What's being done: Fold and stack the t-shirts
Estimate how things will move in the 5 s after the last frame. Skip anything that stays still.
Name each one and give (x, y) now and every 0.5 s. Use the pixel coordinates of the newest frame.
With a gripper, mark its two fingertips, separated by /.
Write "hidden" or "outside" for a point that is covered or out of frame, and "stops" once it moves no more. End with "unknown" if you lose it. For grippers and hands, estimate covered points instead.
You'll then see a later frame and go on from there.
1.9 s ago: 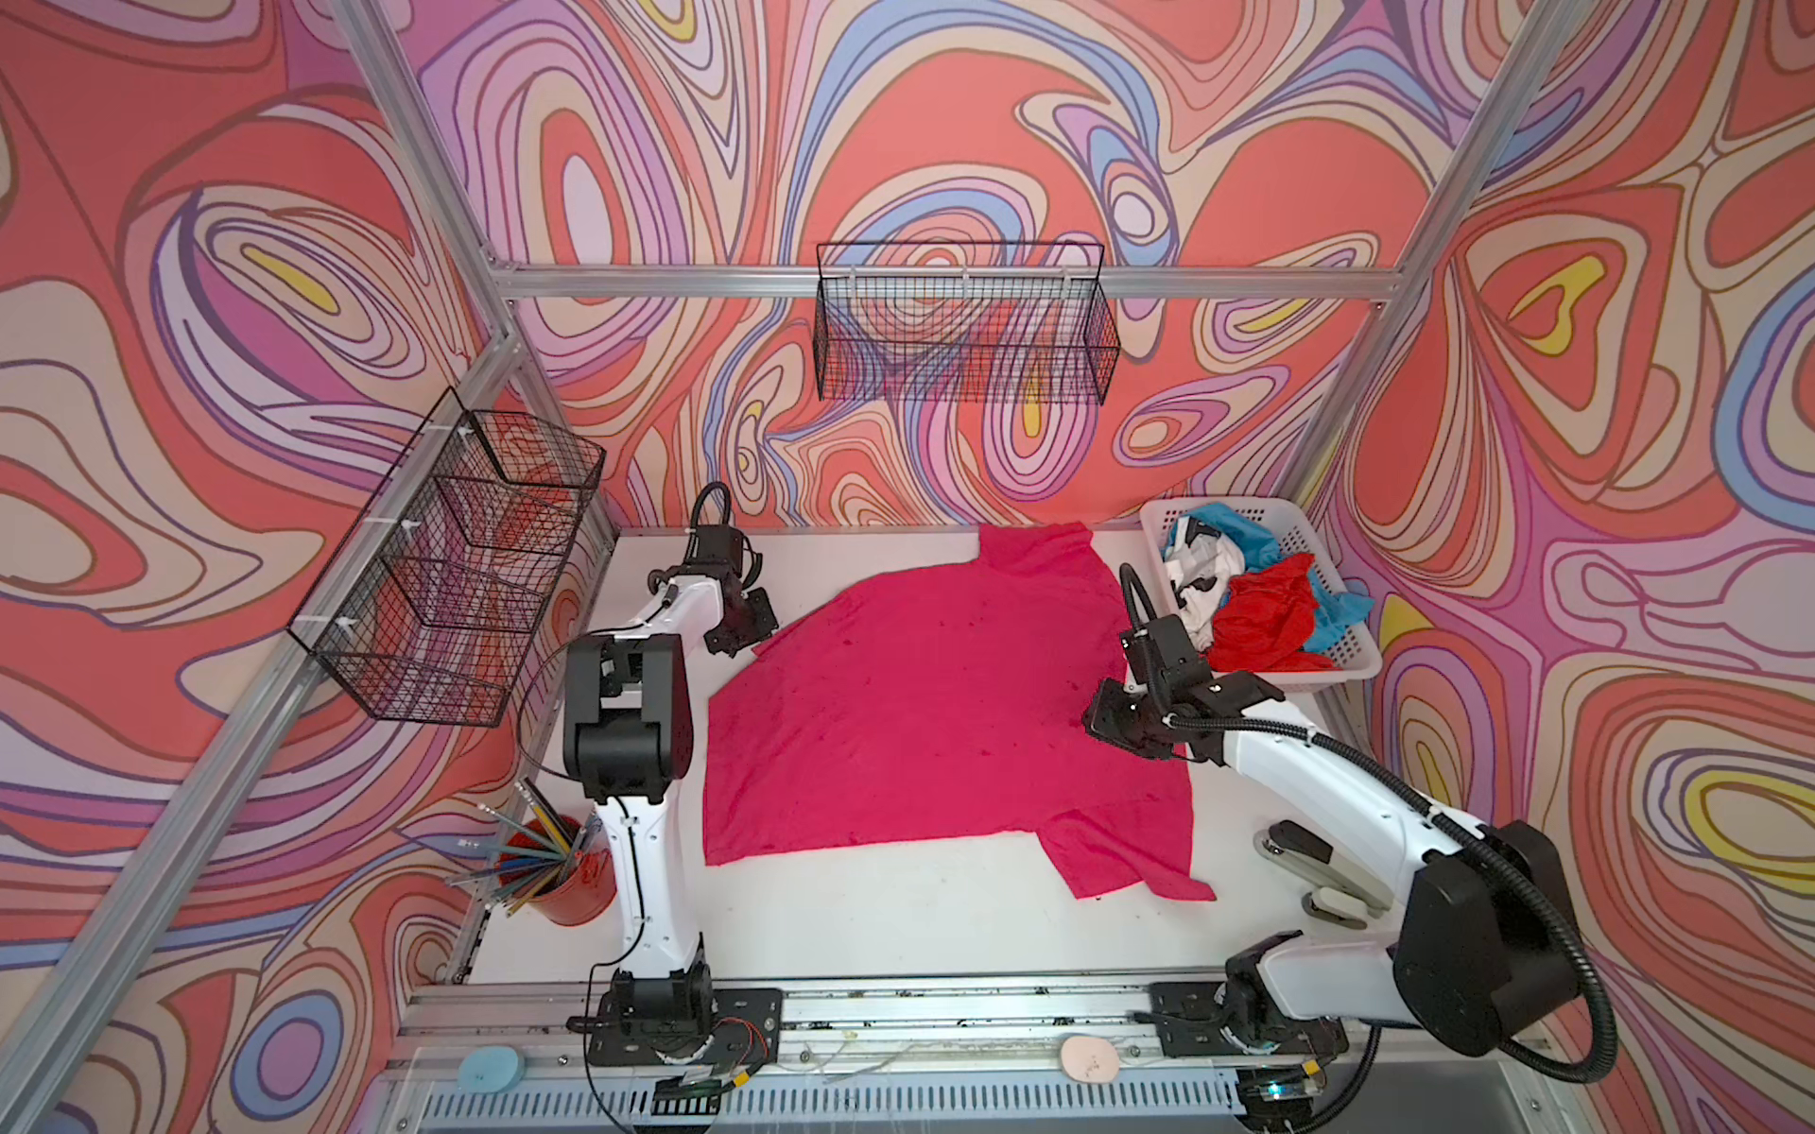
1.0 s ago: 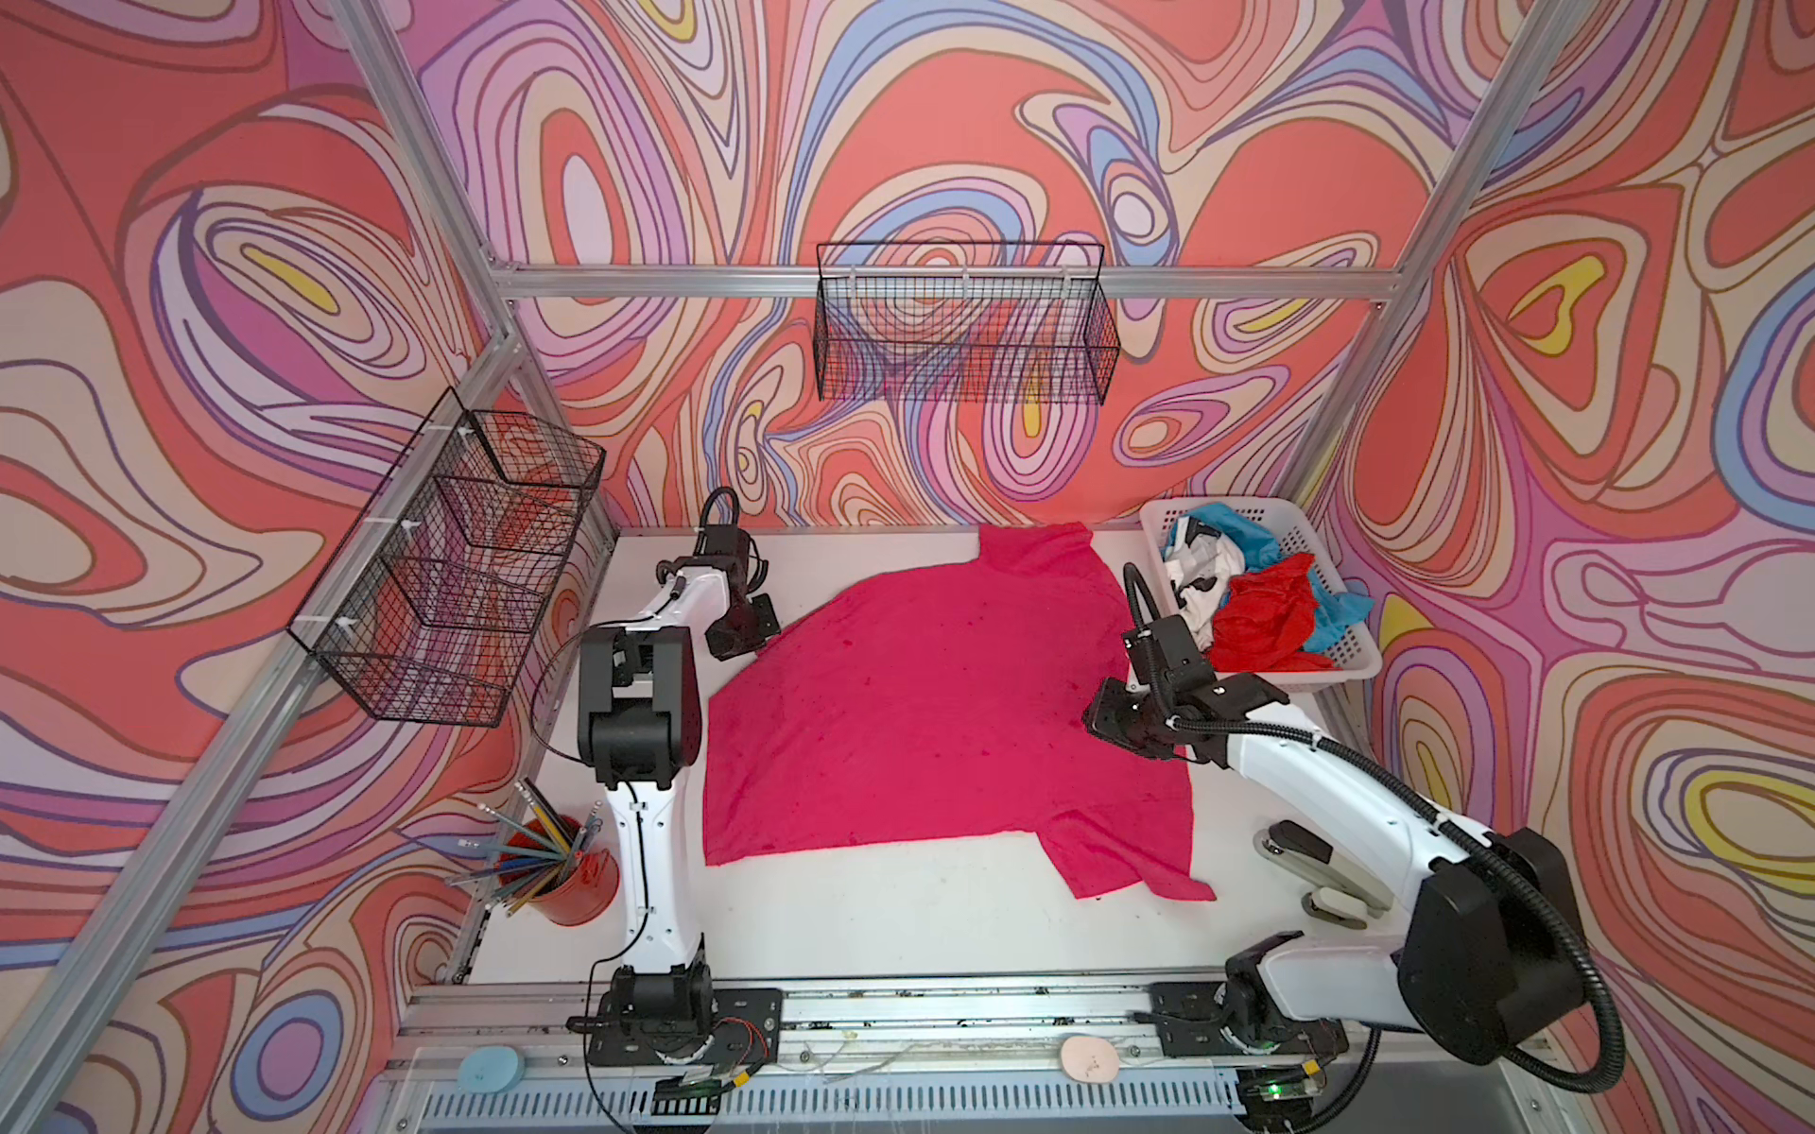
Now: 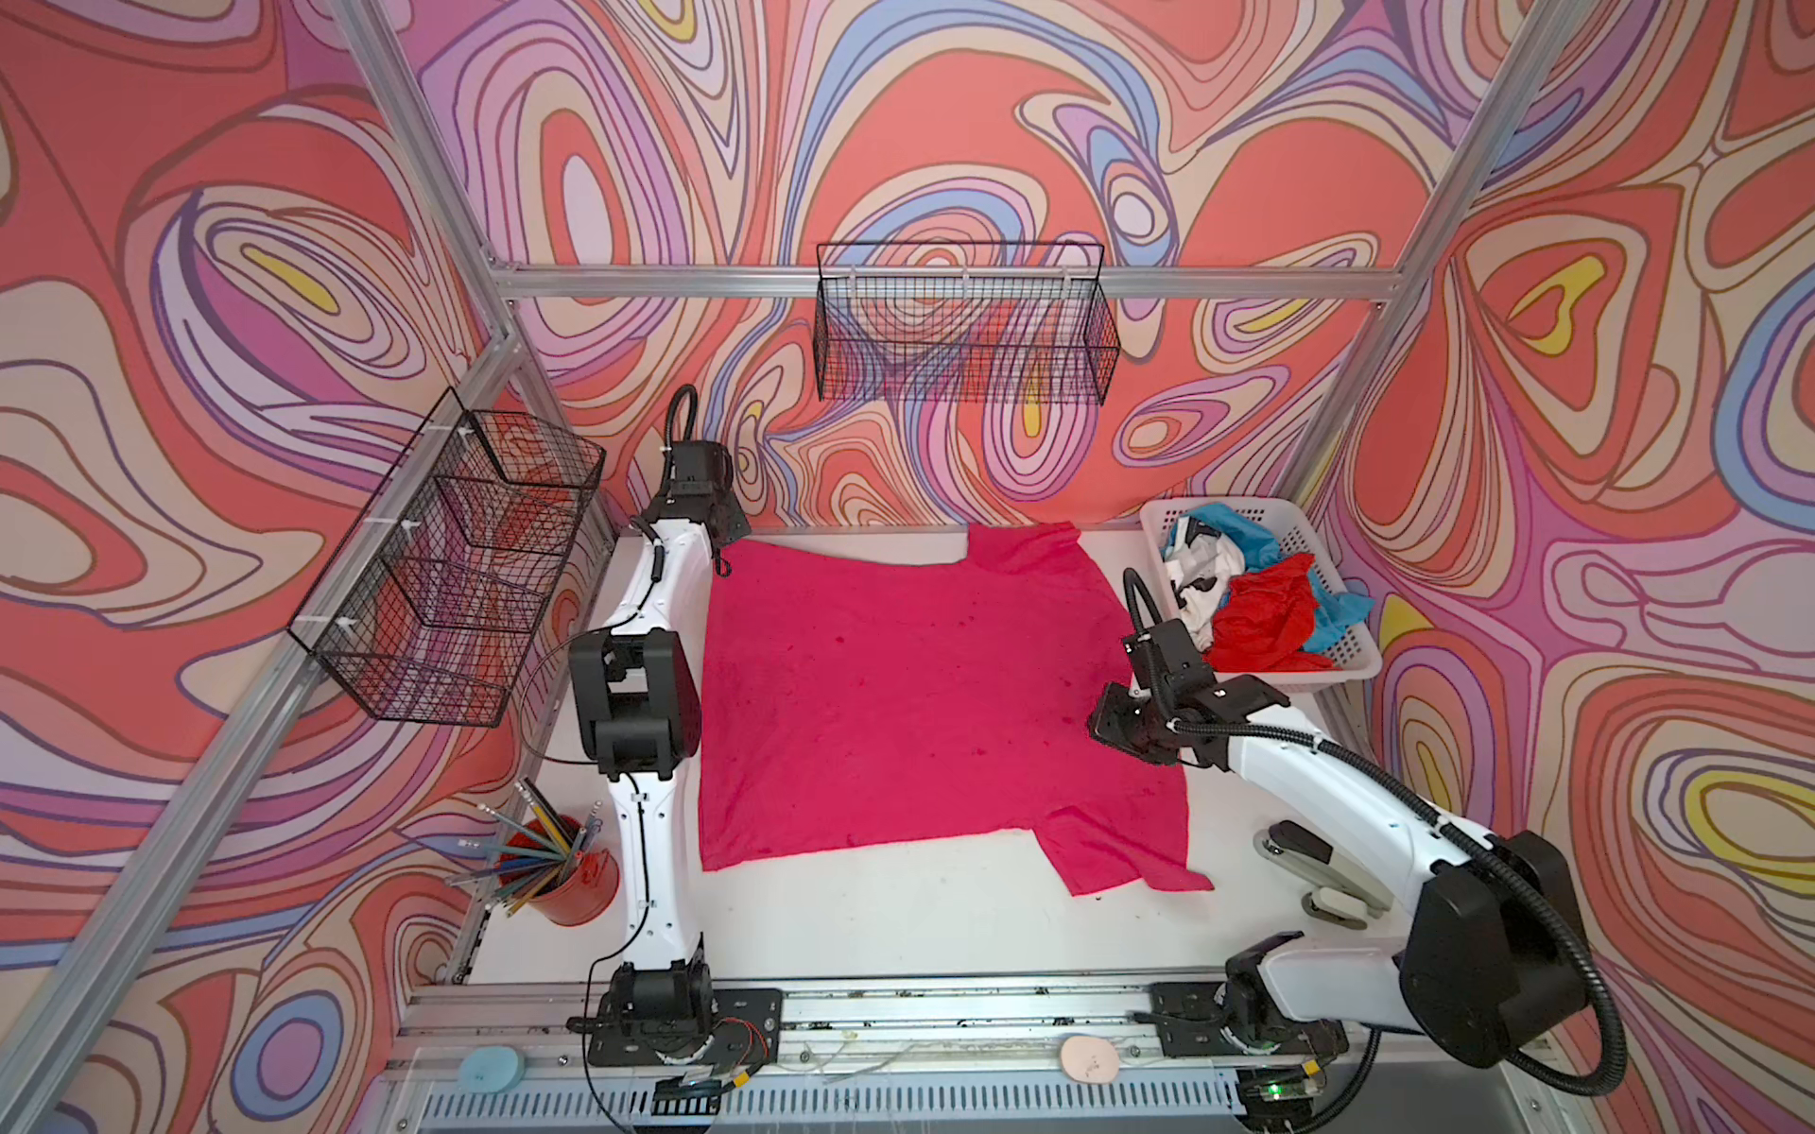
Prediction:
magenta t-shirt: (950, 703) (953, 706) (953, 706) (960, 724) (961, 729) (959, 733) (956, 740) (956, 741) (957, 748) (963, 772) (964, 768)
robot's left gripper: (712, 527)/(718, 525) (724, 619)/(763, 603) (768, 699)/(800, 680) (785, 735)/(810, 718) (795, 680)/(823, 662) (803, 694)/(825, 679) (806, 696)/(824, 683) (809, 603)/(829, 591) (810, 627)/(826, 619) (803, 683)/(821, 671) (797, 654)/(825, 636)
robot's right gripper: (1088, 722)/(1117, 734) (1085, 697)/(1119, 711) (1070, 664)/(1102, 674) (1066, 715)/(1098, 725) (1061, 596)/(1092, 604) (1048, 610)/(1078, 616) (996, 682)/(1027, 680) (996, 686)/(1028, 680) (1000, 689)/(1031, 684) (1005, 699)/(1037, 694) (1080, 629)/(1114, 637)

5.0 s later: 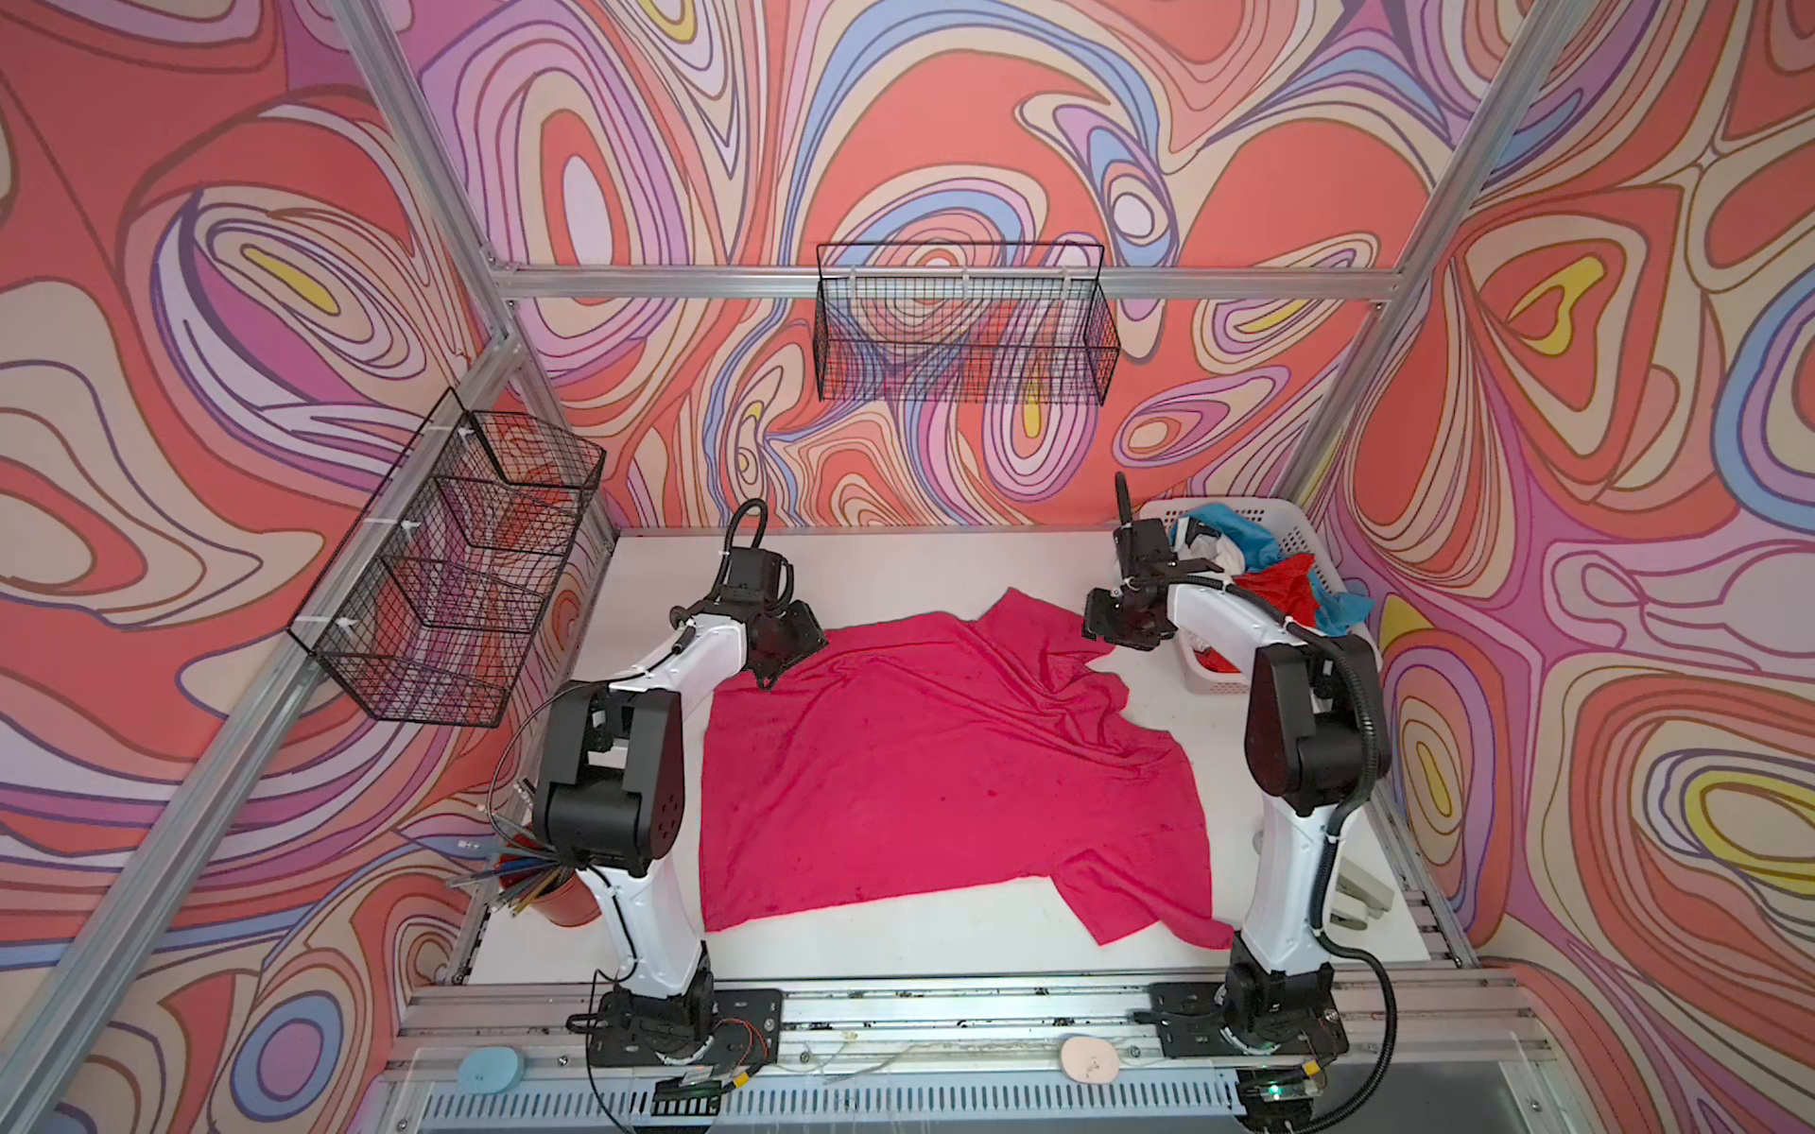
magenta t-shirt: (964, 768) (964, 768) (964, 768) (964, 768) (961, 763) (961, 763) (961, 763) (961, 763) (960, 754) (954, 736) (953, 733)
robot's left gripper: (797, 654)/(825, 636) (792, 678)/(821, 659) (792, 678)/(820, 658) (764, 667)/(794, 646) (716, 627)/(736, 615) (715, 630)/(728, 623) (716, 640)/(729, 632) (724, 638)/(725, 638) (733, 601)/(733, 601) (735, 551)/(735, 551) (739, 565)/(739, 565)
robot's right gripper: (1080, 629)/(1114, 637) (1105, 629)/(1130, 639) (1109, 625)/(1120, 630) (1106, 620)/(1108, 620) (1087, 556)/(1088, 556) (1085, 562)/(1087, 562) (1084, 562)/(1085, 563) (1083, 563)/(1084, 563) (1090, 510)/(1092, 510) stops

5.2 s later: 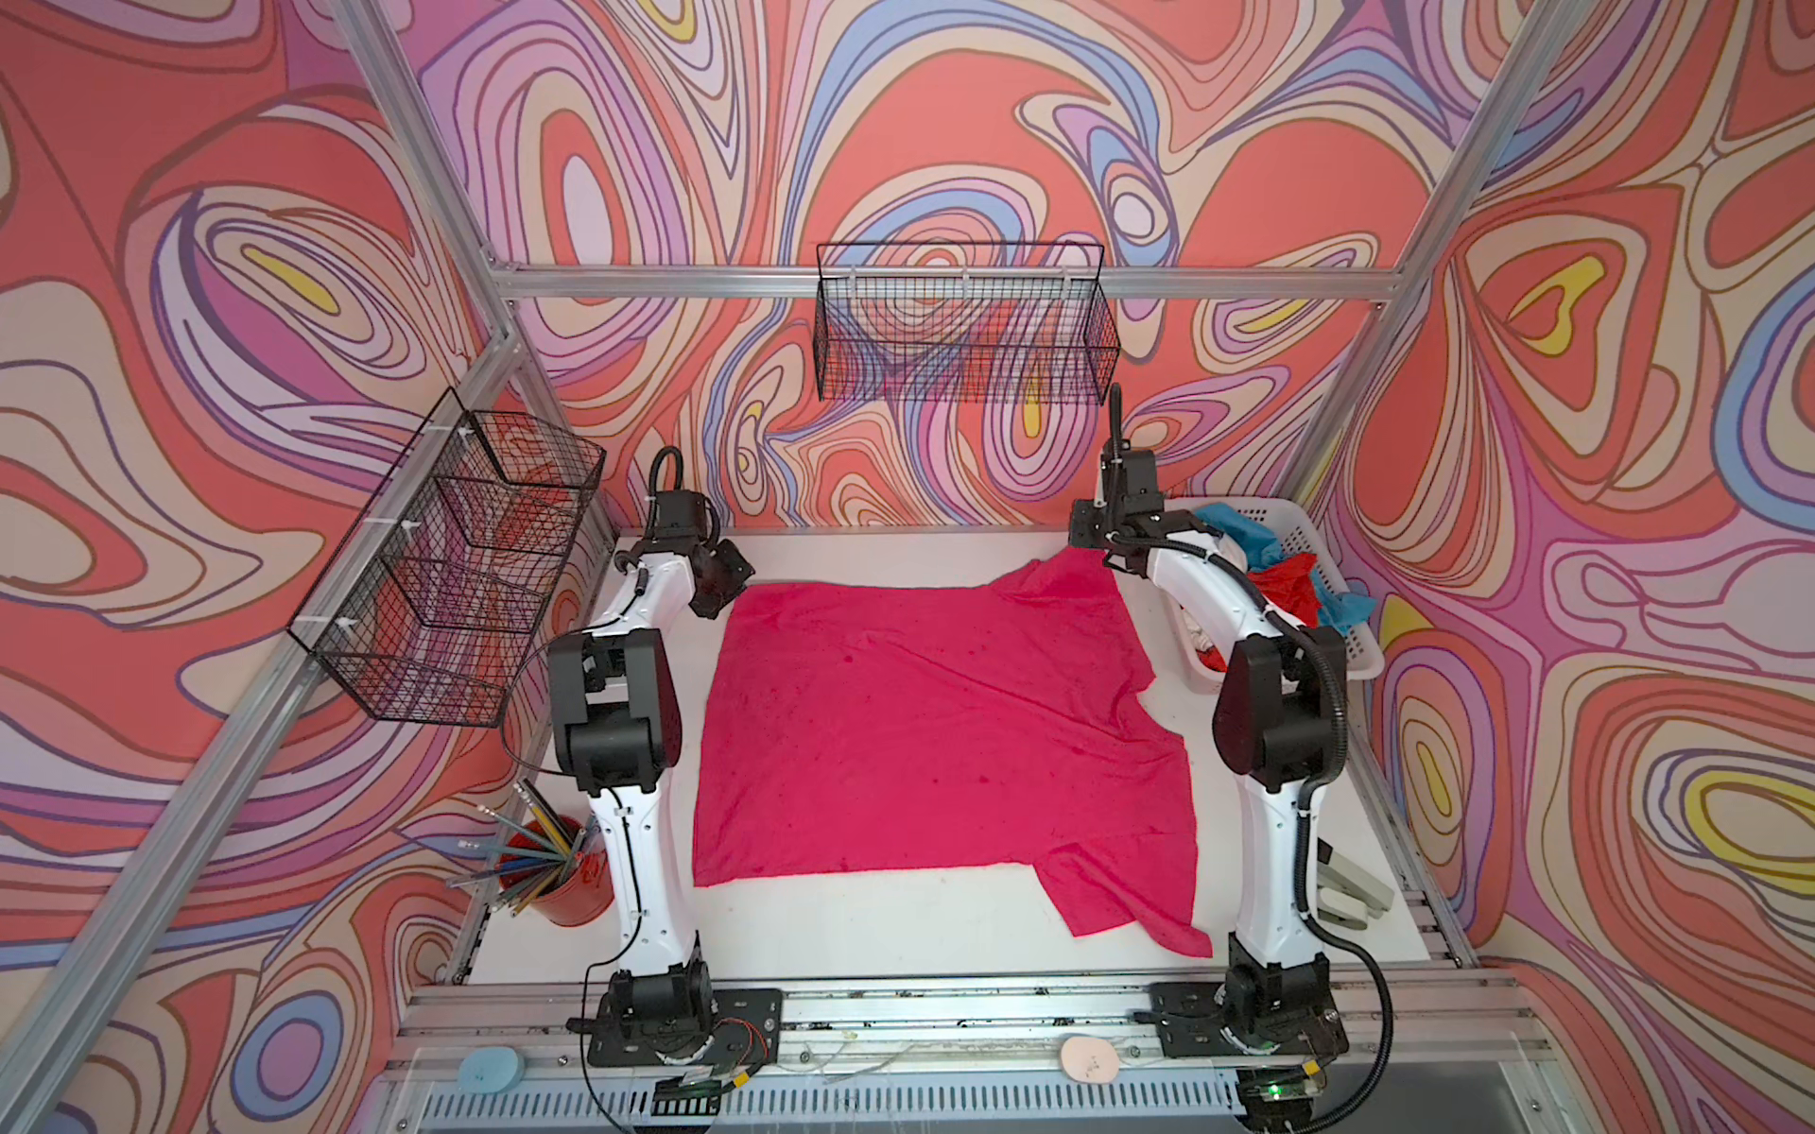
robot's left gripper: (742, 582)/(742, 582) (741, 579)/(741, 579) (744, 585)/(744, 585) (737, 605)/(737, 605) (728, 638)/(728, 638) (725, 642)/(725, 642) (721, 648)/(721, 648) (722, 678)/(722, 678) (717, 695)/(717, 695) (717, 704)/(718, 704) (706, 699)/(728, 680)
robot's right gripper: (1089, 517)/(1090, 518) (1097, 461)/(1098, 461) (1088, 541)/(1089, 541) (1100, 559)/(1102, 559) (1114, 605)/(1115, 606) (1137, 632)/(1138, 633) (1149, 642)/(1150, 643) (1156, 660)/(1157, 660) (1157, 701)/(1158, 701) (1157, 717)/(1158, 718) (1132, 689)/(1159, 697)

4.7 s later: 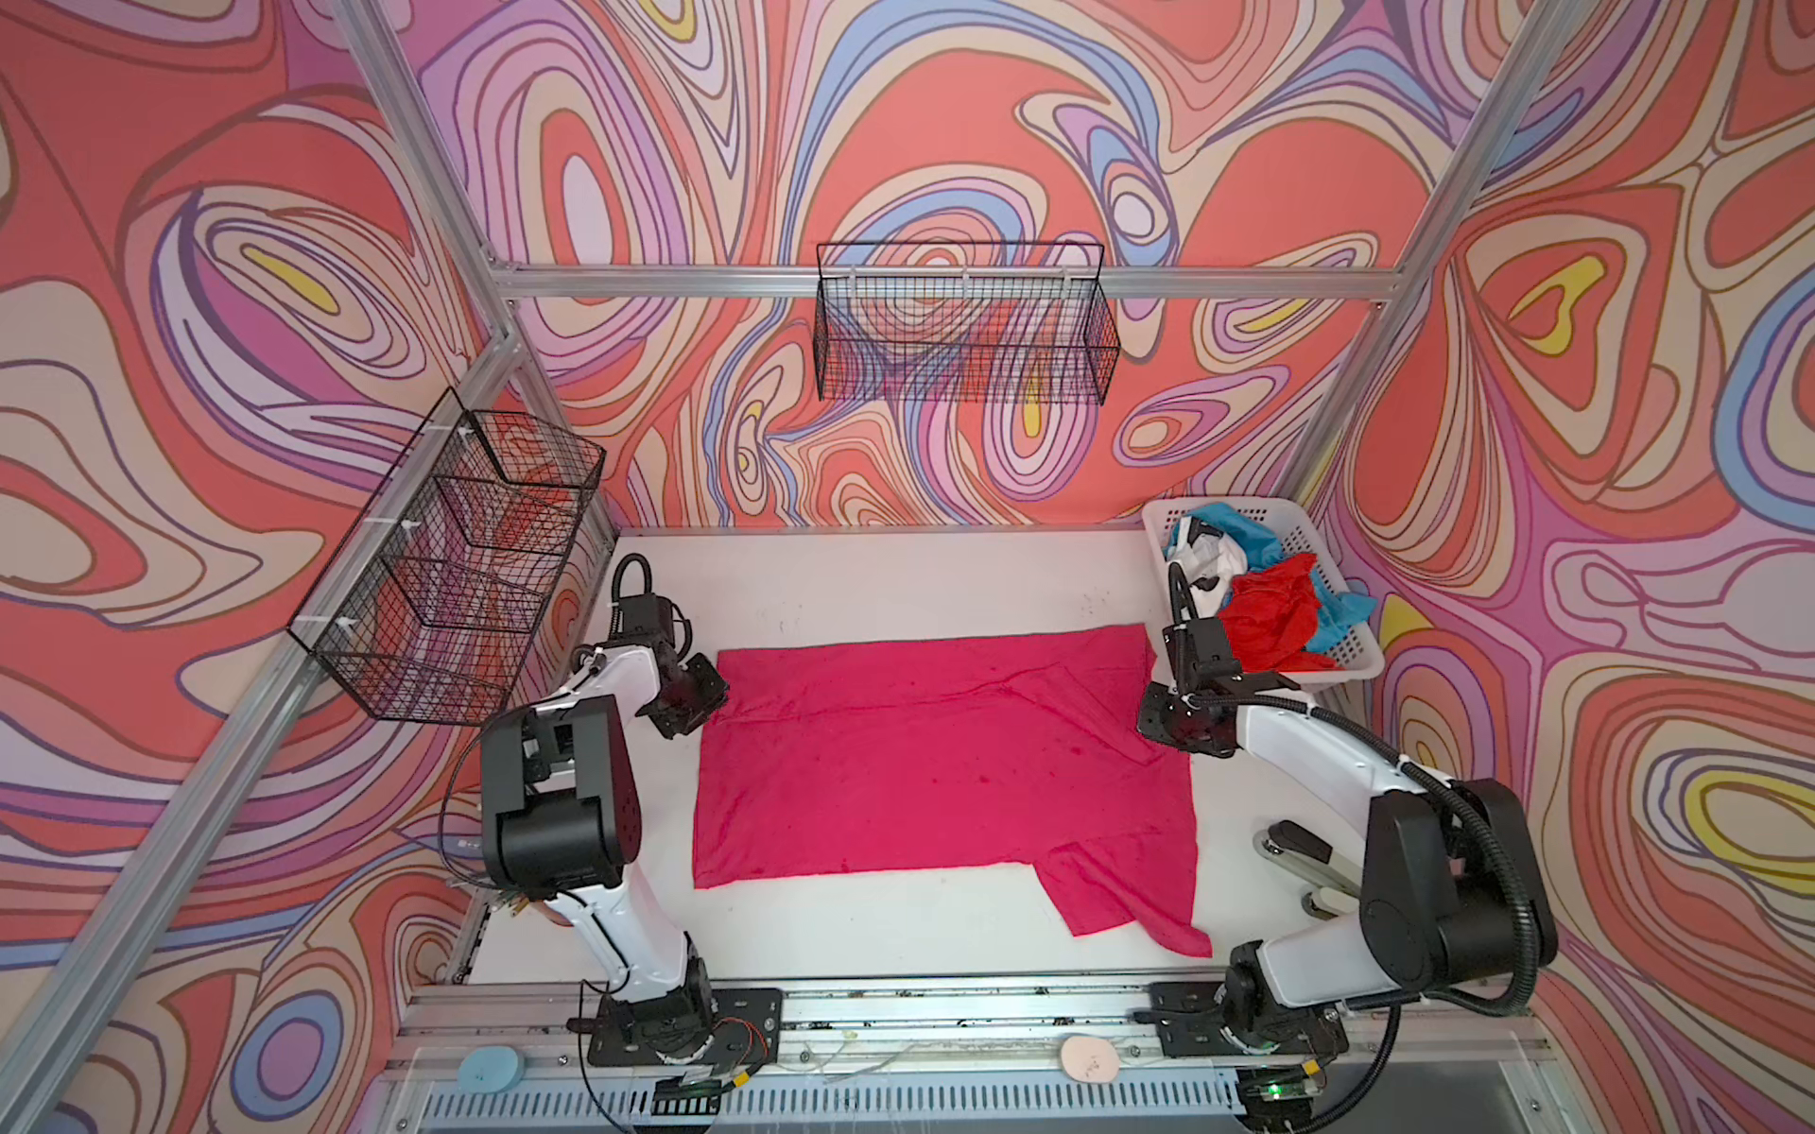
magenta t-shirt: (956, 765) (956, 765) (956, 765) (956, 765) (956, 765) (955, 765) (954, 764) (953, 763) (953, 751) (959, 739) (964, 729)
robot's left gripper: (708, 715)/(724, 701) (733, 688)/(758, 668) (752, 689)/(777, 669) (754, 689)/(779, 669) (754, 689)/(779, 669) (755, 691)/(780, 671) (763, 695)/(788, 675) (773, 677)/(796, 658) (772, 658)/(795, 640) (771, 652)/(797, 631) (752, 719)/(785, 692)
robot's right gripper: (1153, 724)/(1165, 728) (1090, 663)/(1119, 669) (1049, 665)/(1075, 669) (1051, 670)/(1063, 672) (1053, 676)/(1054, 676) (1041, 714)/(1042, 714) (1026, 704)/(1047, 705) (1079, 655)/(1099, 659) (1085, 635)/(1104, 639) (1075, 614)/(1097, 618) (1128, 749)/(1161, 763)

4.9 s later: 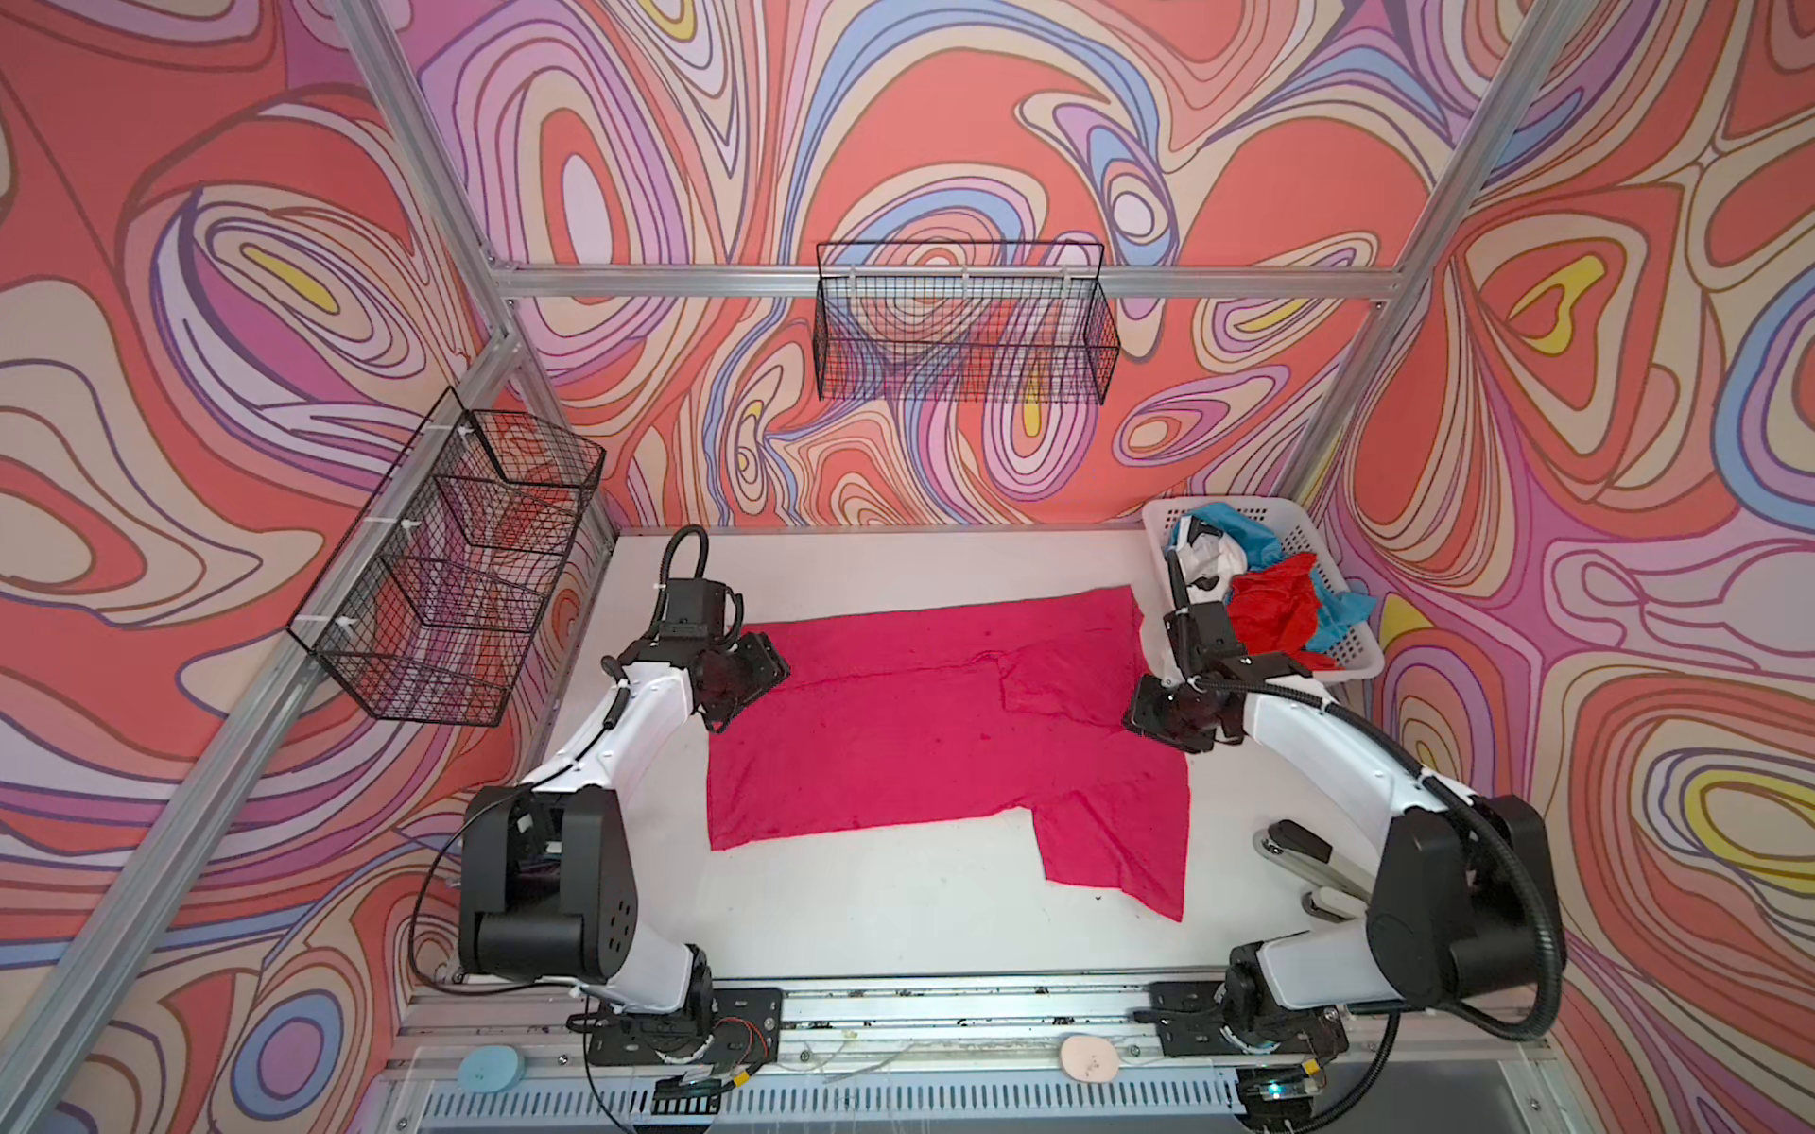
magenta t-shirt: (964, 729) (964, 729) (964, 729) (963, 726) (961, 723) (961, 722) (961, 721) (960, 716) (957, 703) (953, 686) (952, 681)
robot's left gripper: (754, 695)/(788, 669) (747, 800)/(779, 768) (745, 816)/(775, 783) (742, 828)/(773, 795) (719, 857)/(742, 830) (714, 861)/(729, 844) (723, 844)/(725, 841) (726, 791)/(726, 791) (741, 728)/(741, 728) (741, 697)/(741, 697) (736, 686)/(736, 686)
robot's right gripper: (1124, 722)/(1156, 734) (1160, 860)/(1193, 884) (1165, 880)/(1193, 906) (1169, 903)/(1171, 904) (1164, 842)/(1166, 843) (1164, 832)/(1166, 833) (1164, 831)/(1166, 832) (1156, 781)/(1158, 782) (1124, 691)/(1125, 692) (1120, 630)/(1121, 631) (1127, 615)/(1128, 616)

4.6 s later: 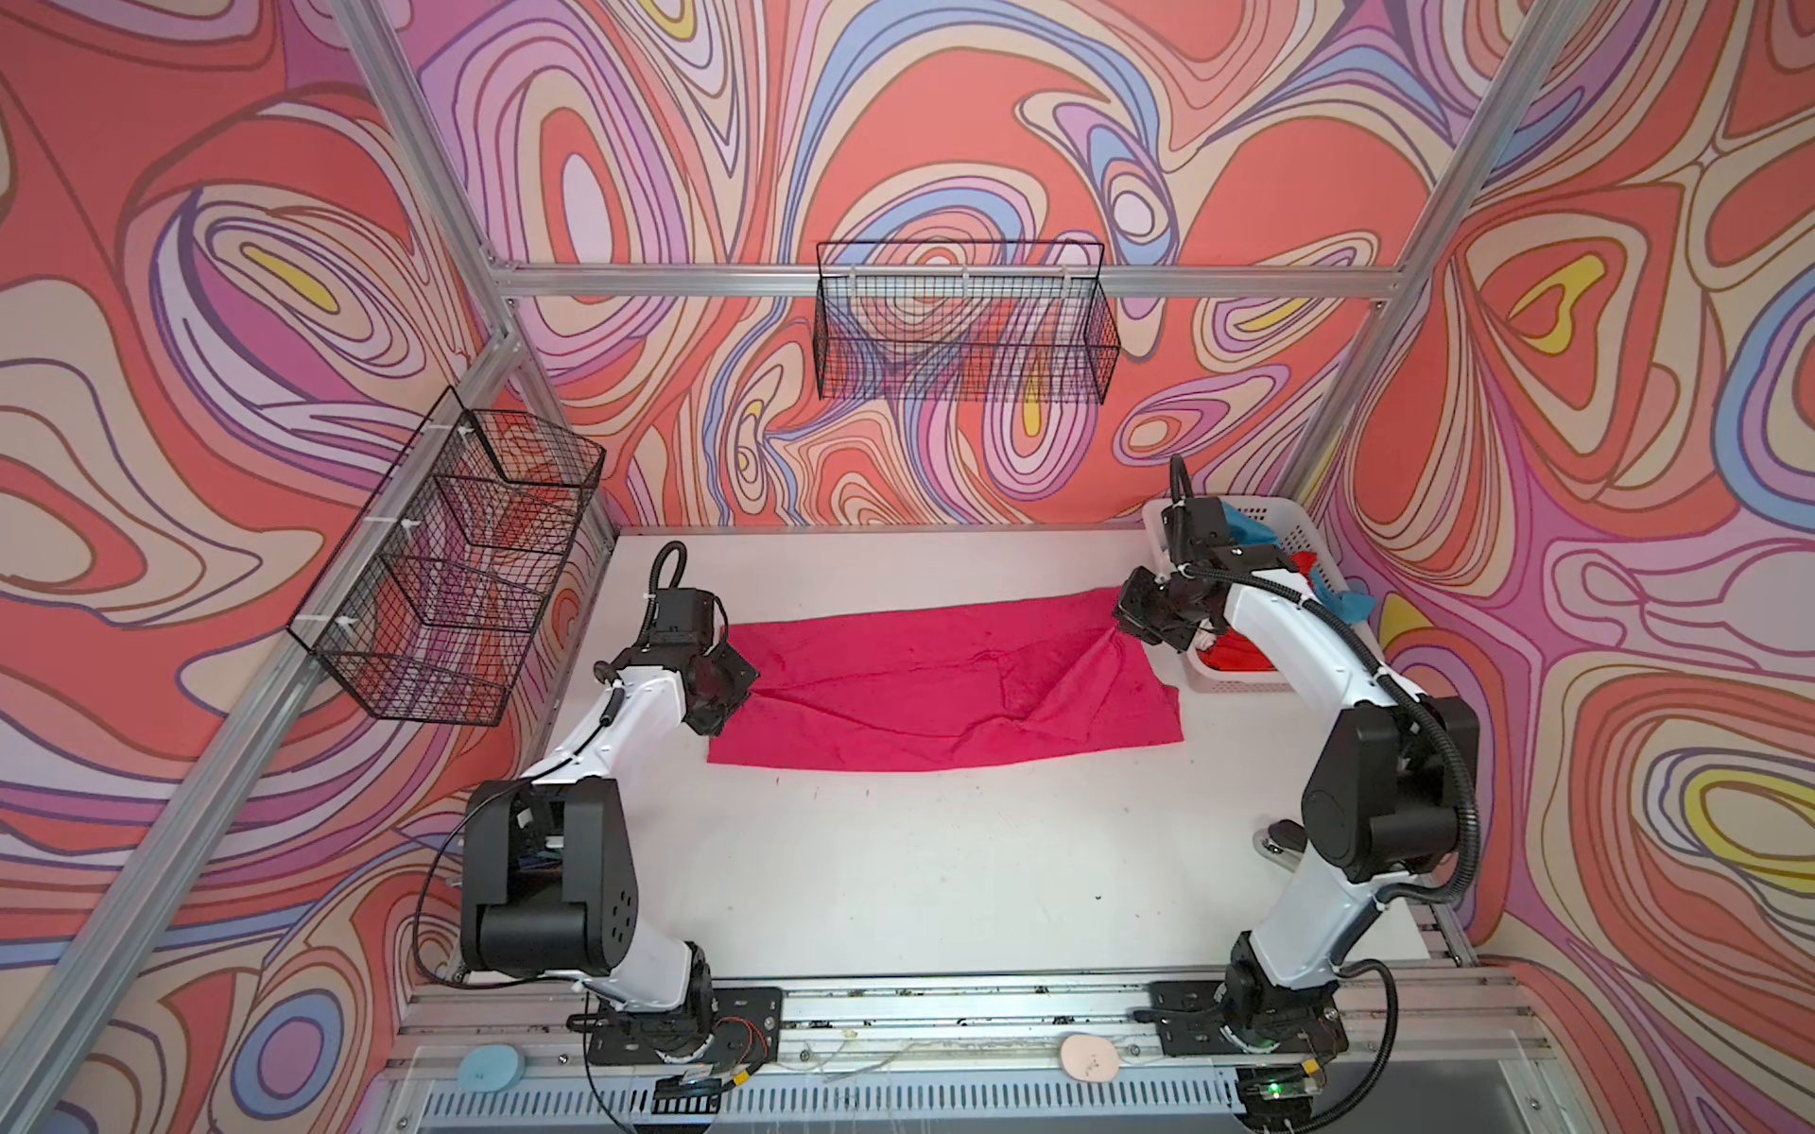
robot's left gripper: (740, 693)/(740, 693) (734, 683)/(734, 683) (730, 689)/(730, 689) (729, 691)/(729, 691) (725, 693)/(725, 693) (723, 700)/(723, 700) (700, 715)/(732, 688) stops
robot's right gripper: (1120, 626)/(1121, 627) (1129, 612)/(1130, 613) (1136, 605)/(1137, 606) (1128, 609)/(1129, 609) (1123, 604)/(1124, 605) (1115, 612)/(1117, 613) (1094, 625)/(1118, 640) (1055, 679)/(1081, 695) (1051, 682)/(1075, 698) (1061, 689)/(1064, 691) (1046, 649)/(1047, 649)

